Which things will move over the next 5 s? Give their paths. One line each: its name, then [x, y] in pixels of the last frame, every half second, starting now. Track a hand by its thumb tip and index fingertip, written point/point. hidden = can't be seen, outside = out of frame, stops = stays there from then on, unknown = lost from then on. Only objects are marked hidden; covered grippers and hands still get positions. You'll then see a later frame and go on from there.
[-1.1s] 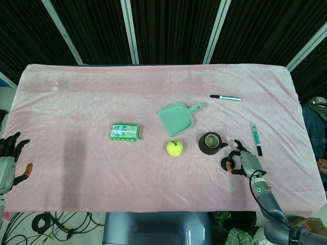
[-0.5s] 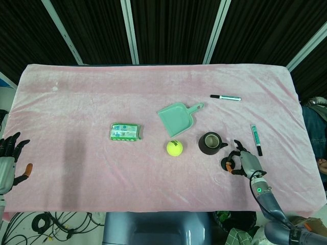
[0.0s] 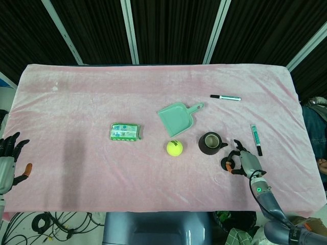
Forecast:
black teapot lid: [228, 164] [228, 156] [224, 142] [214, 135] [214, 137] [214, 139] stops
right robot hand: [227, 164]/[228, 161] [227, 156]/[229, 153] [223, 142]/[224, 138] [213, 135]/[214, 131] [213, 137]/[214, 134] [213, 138]/[215, 135] [213, 140]/[214, 136] [211, 140]/[213, 136] [213, 141]/[214, 137] [213, 142]/[216, 127] [228, 148]/[234, 115]

